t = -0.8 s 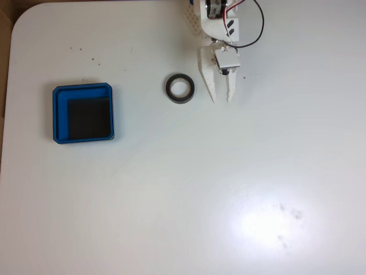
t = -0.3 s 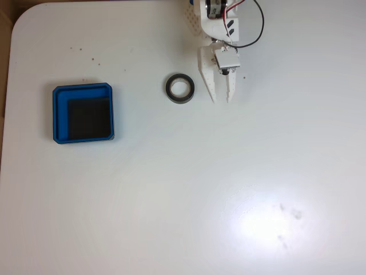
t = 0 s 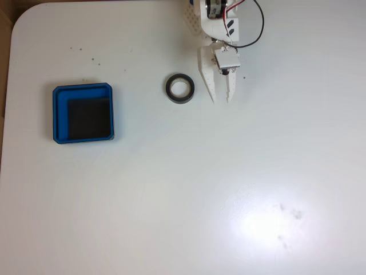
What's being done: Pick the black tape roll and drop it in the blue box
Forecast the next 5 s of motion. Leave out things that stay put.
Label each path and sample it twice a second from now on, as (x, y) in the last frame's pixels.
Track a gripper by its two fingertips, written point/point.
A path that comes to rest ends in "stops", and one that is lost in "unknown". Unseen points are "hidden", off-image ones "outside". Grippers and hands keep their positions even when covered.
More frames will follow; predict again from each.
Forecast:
white robot gripper: (214, 103)/(228, 103) (214, 103)/(228, 103) (189, 101)/(203, 104) (169, 96)/(181, 101) (174, 86)/(187, 90) (185, 75)/(198, 77) (183, 88)/(197, 91) (181, 89)/(194, 92) (181, 88)/(194, 92) (181, 88)/(193, 91) (181, 88)/(189, 90)

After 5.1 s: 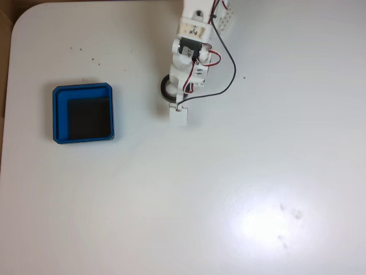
black tape roll: (175, 89) (138, 101) (101, 112) (84, 112) (88, 117) stops
white robot gripper: (181, 88)/(188, 90) (145, 101)/(152, 104) (109, 114)/(115, 119) (92, 114)/(98, 119) (88, 115)/(97, 120) (81, 109)/(92, 117) (110, 85)/(123, 92) (159, 87)/(172, 92) (195, 99)/(207, 101) (212, 100)/(223, 100) (214, 100)/(222, 100)

